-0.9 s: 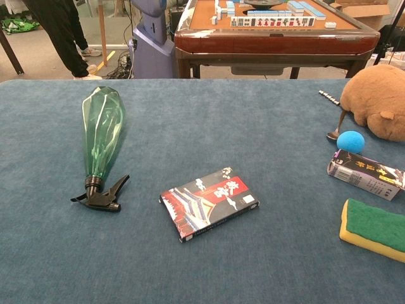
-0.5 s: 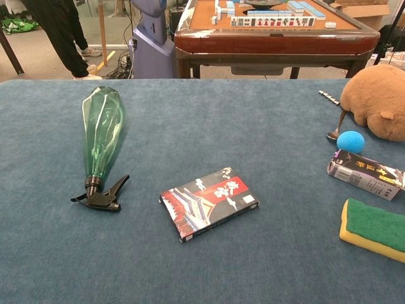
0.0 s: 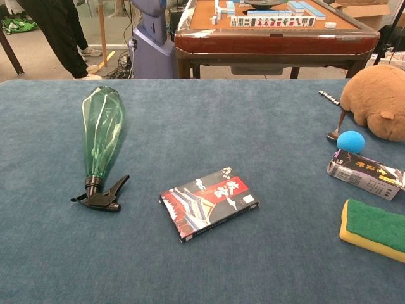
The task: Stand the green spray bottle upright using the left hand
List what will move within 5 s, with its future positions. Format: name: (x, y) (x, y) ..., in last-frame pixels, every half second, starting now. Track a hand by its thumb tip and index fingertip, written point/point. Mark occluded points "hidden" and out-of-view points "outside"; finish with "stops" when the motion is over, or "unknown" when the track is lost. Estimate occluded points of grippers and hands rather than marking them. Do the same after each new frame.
green spray bottle: (101, 143) (101, 143) (101, 143) (101, 143) (101, 143) (101, 143) (68, 148) (64, 149) (61, 149) (82, 136) (109, 105)
left robot hand: outside outside (29, 126)/(77, 87) (63, 146)/(109, 123) (70, 157)/(116, 140) (72, 153)/(116, 138) (51, 159)/(87, 146) (44, 164)/(84, 150) (48, 168)/(81, 156) (69, 153)/(99, 138) (99, 116)/(122, 93)

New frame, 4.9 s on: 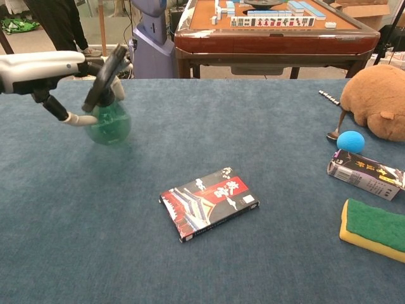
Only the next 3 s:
green spray bottle: (108, 106) (116, 99) (119, 93) (114, 93) stops
left robot hand: (97, 120)/(121, 98) (109, 99)/(124, 75) (115, 80)/(122, 55) (106, 81)/(117, 55) (96, 82)/(107, 52) (47, 74)/(56, 33) (3, 67)/(13, 15)

